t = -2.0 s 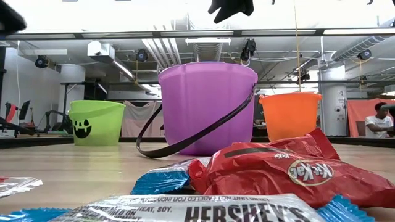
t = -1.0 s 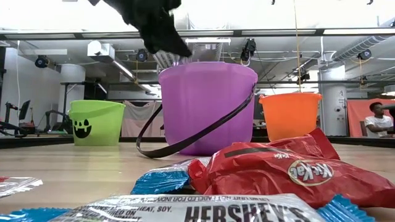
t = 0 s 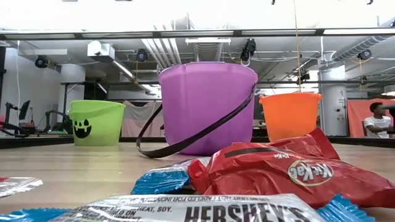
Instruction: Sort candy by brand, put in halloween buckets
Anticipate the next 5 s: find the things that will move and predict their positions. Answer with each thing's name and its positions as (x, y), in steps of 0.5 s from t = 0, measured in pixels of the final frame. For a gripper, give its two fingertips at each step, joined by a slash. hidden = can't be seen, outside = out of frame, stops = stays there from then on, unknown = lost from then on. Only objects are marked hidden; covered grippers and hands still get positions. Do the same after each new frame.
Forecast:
robot's right gripper: outside outside outside outside outside (379, 89)/(379, 89) outside outside outside outside outside

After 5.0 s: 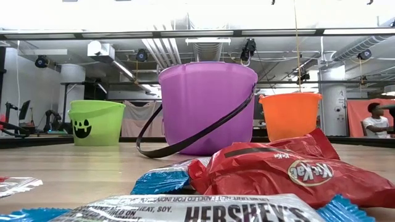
robot's left gripper: outside outside outside outside (86, 80)/(87, 80) (92, 94)/(96, 95) (119, 44)/(124, 40) outside outside outside outside
robot's right gripper: outside outside outside outside outside/(196, 15) (210, 15)/(213, 33) outside/(263, 18) (314, 22)/(349, 43) outside outside outside

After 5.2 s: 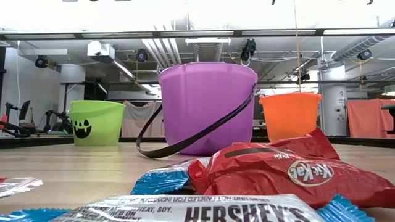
candy in silver, red and teal wrapper: (14, 186) (14, 186) (14, 186) (14, 186) (14, 184) (17, 174) (57, 123) (111, 58) (157, 1) hidden (165, 2)
robot's left gripper: outside outside outside outside outside outside outside outside outside outside (154, 6)/outside
robot's right gripper: outside outside (208, 17)/(210, 21) (220, 25)/(224, 33) (222, 24)/(225, 33) (222, 24)/(226, 33) (222, 24)/(226, 33) outside/(221, 8) outside outside outside

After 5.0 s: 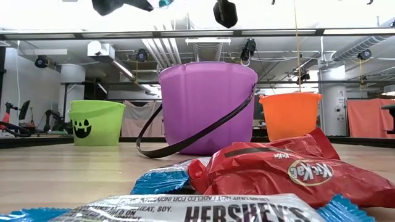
candy in silver, red and teal wrapper: (165, 2) (288, 80) hidden hidden hidden hidden hidden hidden hidden hidden hidden
red KitKat candy: hidden hidden hidden hidden hidden hidden hidden (63, 17) (98, 62) (95, 97) hidden
robot's left gripper: (153, 8)/outside (110, 11)/outside (15, 16)/outside outside outside outside outside (84, 11)/(83, 9) (104, 60)/(105, 60) (99, 99)/(101, 98) (98, 95)/(105, 94)
robot's right gripper: outside (284, 70)/(284, 70) (288, 81)/(292, 79) (269, 77)/(279, 75) (264, 76)/(275, 75) (264, 76)/(276, 75) (264, 75)/(275, 74) (264, 75)/(274, 74) (259, 73)/(270, 73) (259, 72)/(269, 73) (268, 56)/(281, 62)

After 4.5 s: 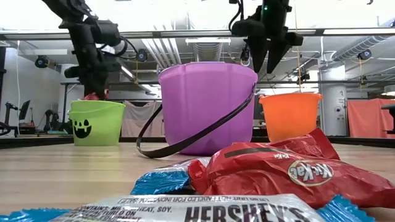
robot's left gripper: (99, 99)/(101, 98) (98, 95)/(105, 94) (112, 53)/(118, 44) (106, 27)/(110, 15) (113, 25)/(117, 12) outside outside outside outside outside (102, 69)/(102, 69)
robot's right gripper: (259, 72)/(269, 73) (268, 56)/(281, 62) (245, 23)/(273, 45) (235, 136)/(270, 145) (249, 163)/(255, 164) outside outside outside outside outside outside

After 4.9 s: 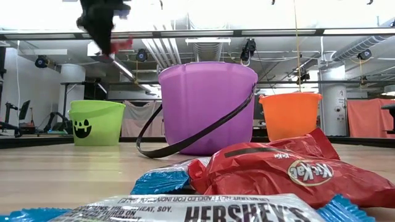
robot's left gripper: (107, 55)/(107, 55) (80, 95)/(81, 95) (87, 91)/(89, 90) (106, 30)/(108, 24) outside outside outside outside outside outside outside
robot's right gripper: outside outside outside (280, 6)/(303, 34) (269, 44)/(289, 63) (254, 49)/(274, 65) (254, 49)/(273, 65) (253, 50)/(272, 66) (254, 50)/(272, 66) (254, 48)/(271, 64) outside/(245, 17)

